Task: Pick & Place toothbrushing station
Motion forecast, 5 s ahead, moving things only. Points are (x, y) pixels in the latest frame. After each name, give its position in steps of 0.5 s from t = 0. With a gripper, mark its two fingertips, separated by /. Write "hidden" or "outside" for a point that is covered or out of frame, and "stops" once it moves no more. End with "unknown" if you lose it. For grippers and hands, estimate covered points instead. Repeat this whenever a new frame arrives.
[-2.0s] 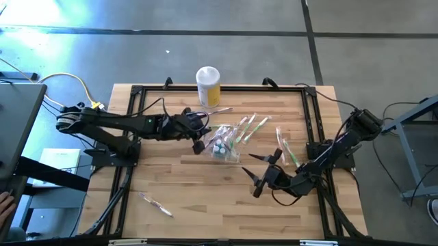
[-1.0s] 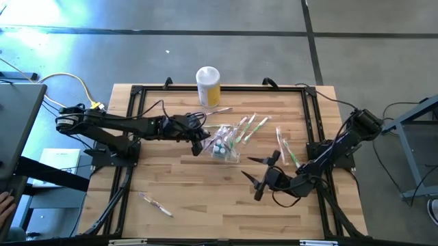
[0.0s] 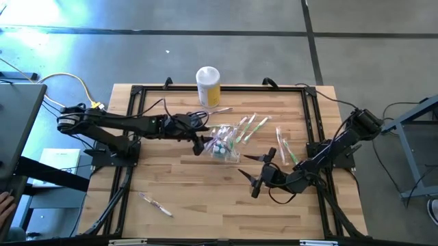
wrapped green toothbrush: (214, 126) (214, 126) (214, 126) (214, 126) (214, 126) (214, 126) (203, 130) (194, 119) (192, 132) (202, 176) (211, 187)
robot's left gripper: (210, 129)/(214, 138) (196, 112)/(199, 123) (196, 113)/(195, 122) (204, 115)/(203, 124) (202, 121)/(200, 128) (198, 125)/(197, 131) (189, 131)/(189, 132) (179, 118)/(179, 118) (172, 123)/(172, 123) (193, 166)/(193, 167) (211, 179)/(210, 179)
robot's right gripper: (239, 169)/(244, 156) (238, 171)/(243, 158) (237, 179)/(240, 166) (237, 186)/(238, 173) (237, 191)/(238, 177) (237, 189)/(238, 176) (237, 190)/(238, 176) (237, 190)/(237, 176) (236, 192)/(235, 179) (231, 180)/(233, 169) (225, 178)/(226, 167)

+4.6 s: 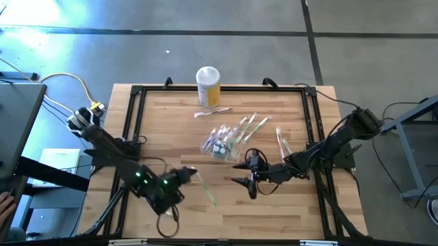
wrapped green toothbrush: (205, 187) (213, 188) (221, 188) (228, 189) (229, 189) (227, 187) (231, 182) (231, 182) (231, 181) (230, 172) (230, 166)
robot's left gripper: (198, 171)/(197, 171) (211, 179)/(211, 179) (216, 176)/(216, 176) (222, 173)/(222, 173) (222, 173)/(222, 173) (219, 171)/(219, 171) (224, 165)/(224, 165) (223, 167)/(223, 167) (225, 168)/(222, 170) (215, 161)/(212, 166) (195, 154)/(193, 165)
robot's right gripper: (231, 179)/(233, 168) (226, 180)/(226, 169) (226, 181)/(226, 170) (225, 179)/(226, 168) (225, 181)/(225, 170) (225, 183)/(225, 171) (224, 181)/(223, 170) (221, 176)/(221, 174) (221, 176)/(221, 175) (225, 167)/(225, 166) (223, 158)/(223, 157)

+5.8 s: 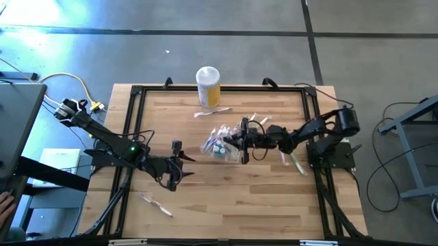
wrapped purple toothbrush: (281, 146) (281, 146) (281, 146) (281, 146) (281, 146) (281, 146) (281, 146) (281, 146) (277, 146) (270, 148) (264, 149)
robot's left gripper: (196, 162)/(195, 173) (195, 169)/(192, 180) (195, 170)/(192, 181) (195, 171)/(192, 182) (195, 171)/(191, 182) (193, 174)/(189, 184) (193, 174)/(189, 184) (193, 174)/(189, 184) (193, 174)/(189, 184) (193, 174)/(189, 184) (196, 175)/(192, 186)
robot's right gripper: (223, 139)/(223, 139) (223, 139)/(223, 138) (223, 141)/(223, 137) (223, 137)/(224, 130) (226, 136)/(229, 128) (250, 141)/(255, 135) (270, 143)/(275, 139) (276, 136)/(282, 134) (276, 136)/(282, 135) (276, 134)/(278, 134) (266, 135)/(267, 135)

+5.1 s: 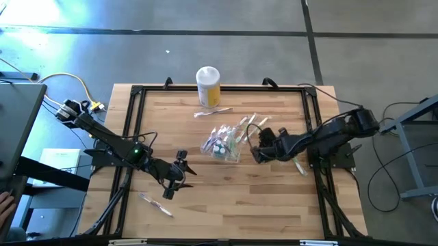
wrapped purple toothbrush: (263, 149) (246, 167) (232, 182) (229, 182) (225, 180) (223, 178) (223, 177) (222, 176) (222, 174) (219, 168) (211, 157)
robot's left gripper: (197, 176)/(194, 187) (211, 178)/(208, 189) (224, 175)/(223, 187) (232, 174)/(230, 186) (234, 171)/(233, 184) (234, 171)/(233, 183) (234, 174)/(234, 179) (234, 177)/(234, 178) (233, 177)/(233, 178) (226, 173)/(226, 175) (207, 161)/(207, 163)
robot's right gripper: (262, 137)/(262, 136) (235, 161)/(235, 160) (231, 179)/(231, 178) (227, 182)/(227, 181) (223, 177)/(223, 176) (223, 176)/(222, 175) (222, 176)/(222, 175) (222, 176)/(222, 174) (226, 178)/(228, 168) (237, 187)/(239, 176) (236, 182)/(239, 172)

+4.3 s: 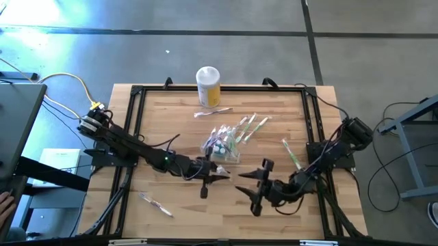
wrapped purple toothbrush: (222, 172) (214, 162) (206, 151) (204, 141) (204, 140) (207, 142) (210, 142) (213, 141) stops
robot's left gripper: (230, 175)/(230, 177) (214, 163)/(215, 164) (202, 154)/(203, 156) (205, 144)/(205, 146) (206, 140)/(206, 142) (210, 142)/(210, 143) (210, 146)/(211, 148) (212, 143)/(214, 149) (212, 142)/(214, 152) (181, 148)/(183, 159) (158, 185)/(157, 197)

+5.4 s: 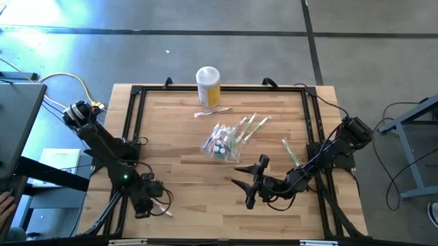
wrapped purple toothbrush: (156, 204) (156, 204) (156, 202) (160, 196) (169, 191) (200, 194) (219, 194) (228, 190) (229, 191) (227, 184) (233, 175)
robot's left gripper: (155, 196)/(154, 208) (154, 196)/(153, 208) (151, 194)/(150, 204) (152, 197)/(151, 198) (167, 187)/(167, 188) (205, 189)/(204, 189) (220, 190)/(219, 190) (227, 187)/(227, 187) (228, 188)/(228, 187) (230, 188)/(224, 186) (197, 170)/(191, 176)
robot's right gripper: (231, 179)/(235, 169) (227, 175)/(230, 165) (226, 178)/(228, 168) (226, 176)/(228, 167) (222, 167)/(225, 158) (219, 181)/(217, 173) (221, 187)/(219, 179) (221, 187)/(219, 178) (219, 181)/(218, 178) (218, 178)/(218, 177) (231, 163)/(231, 162)

